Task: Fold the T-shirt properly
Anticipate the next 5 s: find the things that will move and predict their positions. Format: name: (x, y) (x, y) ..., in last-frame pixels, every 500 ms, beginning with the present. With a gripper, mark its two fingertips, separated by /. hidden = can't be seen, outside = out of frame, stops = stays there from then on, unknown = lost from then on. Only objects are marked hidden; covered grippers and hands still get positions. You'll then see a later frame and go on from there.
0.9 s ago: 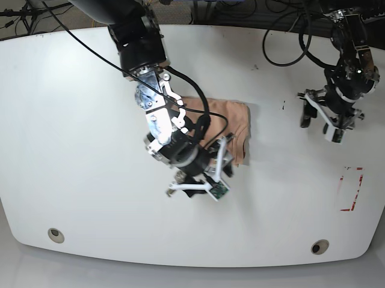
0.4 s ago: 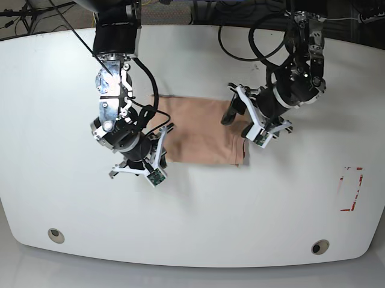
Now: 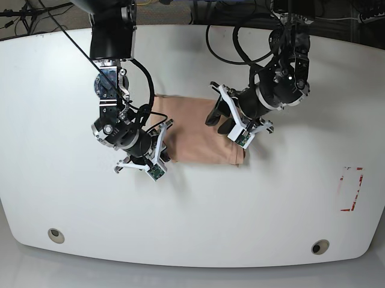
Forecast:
folded peach T-shirt: (200, 130) (200, 128) (208, 134) (212, 138) (215, 140) (212, 138) (209, 135) (216, 132) (220, 130) (221, 131) (243, 133)
robot's left gripper: (220, 136)/(210, 130) (225, 130)/(216, 125) (247, 153)/(238, 150) (244, 176)/(235, 171) (233, 149)/(224, 143) (226, 125)/(217, 120) (235, 135)/(227, 130) (245, 155)/(235, 148) (240, 176)/(213, 167) (233, 152)/(207, 143) (259, 146)/(236, 138)
robot's right gripper: (166, 162)/(162, 165) (173, 146)/(169, 149) (158, 130)/(154, 132) (175, 121)/(171, 124) (175, 149)/(171, 151) (180, 136)/(176, 138) (185, 118)/(181, 120) (169, 127)/(165, 129) (145, 128)/(140, 131) stops

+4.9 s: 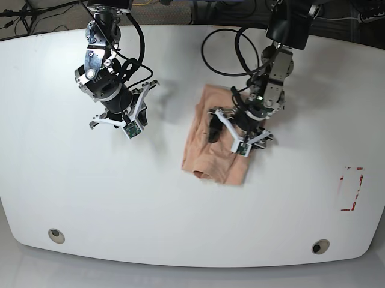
folded peach T-shirt: (224, 135) (316, 127) (375, 110) (379, 104) stops
robot's left gripper: (245, 149)/(221, 140) (327, 139)/(305, 132) (384, 122)/(365, 115) outside/(372, 115) (351, 150)/(333, 138) (317, 111)/(294, 106) (297, 44)/(276, 38) (286, 9)/(266, 2) outside outside outside
robot's right gripper: (144, 126)/(140, 129) (144, 124)/(139, 126) (144, 124)/(140, 126) (149, 125)/(145, 127) (150, 127)/(146, 129) (121, 101)/(116, 102) (111, 43)/(107, 44) (119, 13)/(115, 13) outside outside outside

